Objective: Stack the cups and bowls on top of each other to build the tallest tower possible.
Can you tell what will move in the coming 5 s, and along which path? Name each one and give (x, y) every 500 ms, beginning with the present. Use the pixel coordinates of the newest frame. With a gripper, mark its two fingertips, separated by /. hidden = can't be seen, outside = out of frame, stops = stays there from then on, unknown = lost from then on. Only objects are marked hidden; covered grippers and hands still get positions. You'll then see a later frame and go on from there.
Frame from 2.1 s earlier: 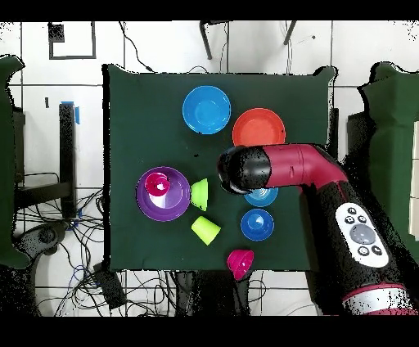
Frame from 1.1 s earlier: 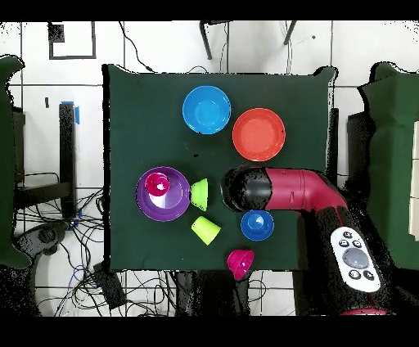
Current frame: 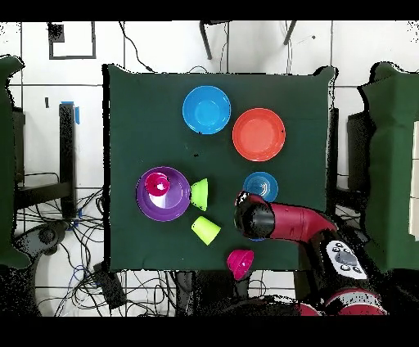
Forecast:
small dark blue bowl: (257, 225) hidden (256, 228) (252, 230) (246, 233) (247, 237) (257, 226) stops
gripper: (248, 196)/(259, 202) (248, 210)/(259, 216) (250, 218)/(261, 224) (243, 223)/(254, 229) (238, 227)/(248, 233) (244, 231)/(254, 237) (253, 226)/(264, 233) (261, 221)/(271, 228) (256, 216)/(266, 223) (244, 215)/(254, 221) (238, 216)/(249, 222)

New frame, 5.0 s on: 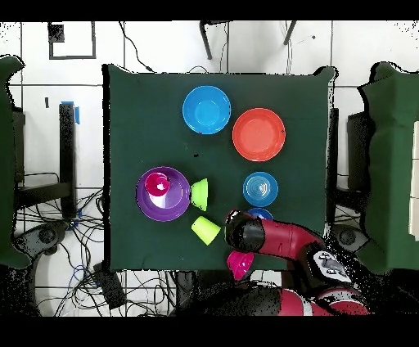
small dark blue bowl: (258, 224) (258, 224) hidden (255, 229) (260, 224) (265, 223) (268, 224) hidden (266, 232) (250, 227) (223, 213)
gripper: (238, 216)/(249, 223) (236, 221)/(246, 227) (235, 223)/(246, 229) (238, 224)/(249, 229) (244, 221)/(254, 226) (249, 218)/(259, 223) (260, 220)/(260, 221) (263, 220)/(263, 220) (256, 223)/(256, 223) (239, 217)/(239, 217) (207, 200)/(207, 200)

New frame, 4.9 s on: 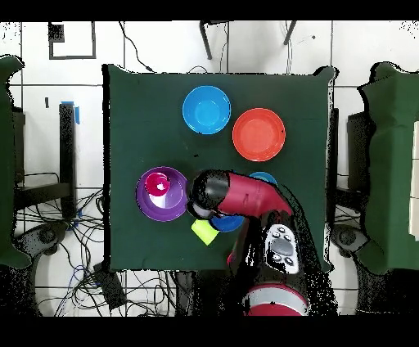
small dark blue bowl: (227, 214) (207, 207) (199, 206) (203, 207) (198, 193) (189, 186) (185, 182) (179, 177) (165, 176) (158, 182) hidden
gripper: (211, 203)/(211, 203) (192, 191)/(192, 191) (191, 195)/(191, 195) (194, 192)/(194, 192) (187, 180)/(187, 180) (178, 174)/(178, 174) (176, 173)/(176, 173) (170, 168)/(170, 168) (154, 161)/(154, 161) (152, 171)/(152, 171) (159, 176)/(159, 176)

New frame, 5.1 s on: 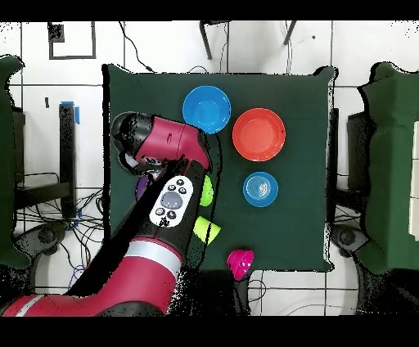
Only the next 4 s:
gripper: (160, 176)/(160, 176) (157, 176)/(157, 176) (152, 176)/(152, 176) (150, 177)/(150, 177) (156, 176)/(157, 178) (157, 165)/(164, 176) (158, 164)/(165, 174) (158, 163)/(165, 173) (158, 158)/(165, 170)

